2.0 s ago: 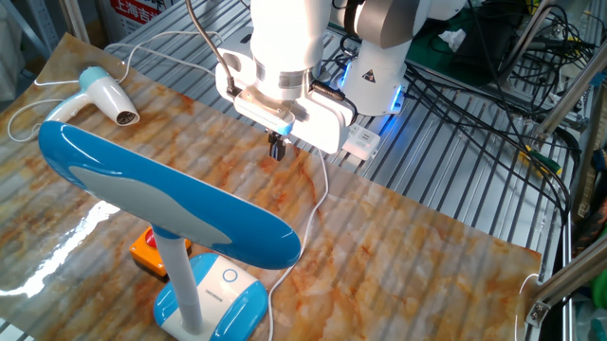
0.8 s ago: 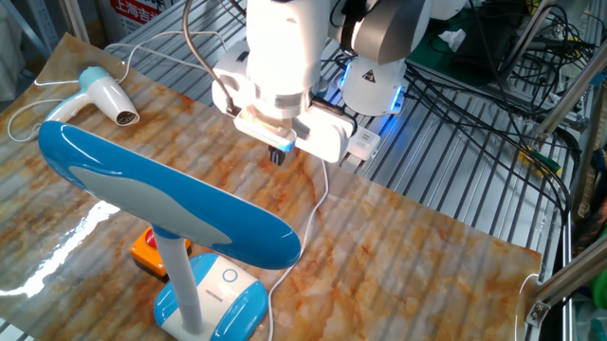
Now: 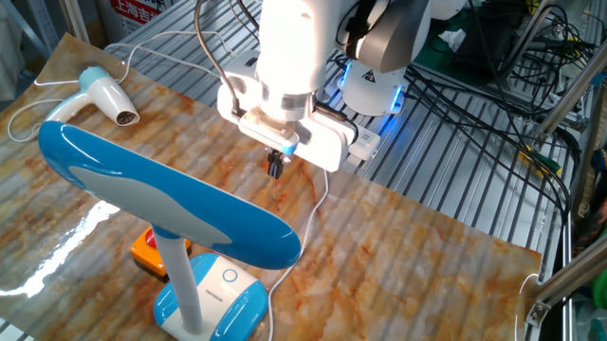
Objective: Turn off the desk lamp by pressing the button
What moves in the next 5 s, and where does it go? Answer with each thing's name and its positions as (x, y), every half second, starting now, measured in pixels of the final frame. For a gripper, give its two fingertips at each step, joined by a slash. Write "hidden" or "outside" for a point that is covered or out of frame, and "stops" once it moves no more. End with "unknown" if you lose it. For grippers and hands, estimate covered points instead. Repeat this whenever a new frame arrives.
gripper: (275, 173)/(275, 173) (274, 177)/(274, 177) (271, 187)/(271, 187) (268, 200)/(268, 200) (269, 199)/(269, 199) (270, 200)/(270, 200) (263, 223)/(263, 223) (252, 234)/(252, 234) (248, 241)/(248, 241) (243, 251)/(243, 251) (244, 251)/(244, 251)

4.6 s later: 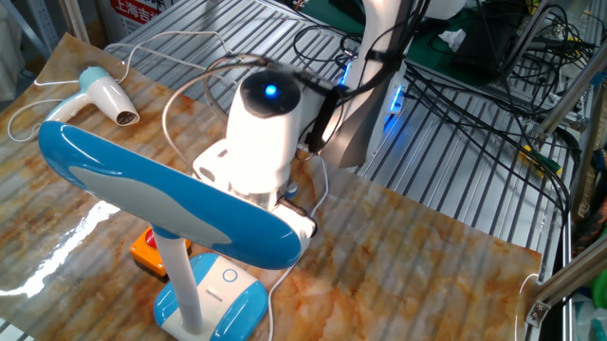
gripper: (243, 250)/(243, 250) (244, 251)/(244, 251) (243, 251)/(243, 251) (241, 266)/(241, 266) (234, 272)/(234, 272) (225, 277)/(225, 277) (225, 272)/(225, 272) (228, 271)/(228, 271) (234, 267)/(234, 267) stops

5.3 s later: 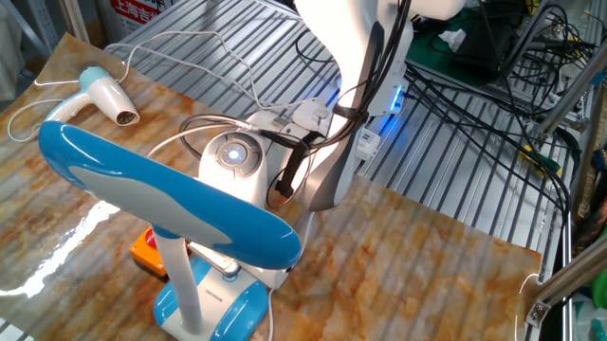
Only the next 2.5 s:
gripper: (233, 270)/(233, 270) (232, 271)/(232, 271) (230, 274)/(230, 274) (231, 273)/(231, 273) (230, 262)/(230, 262) (235, 250)/(235, 250)

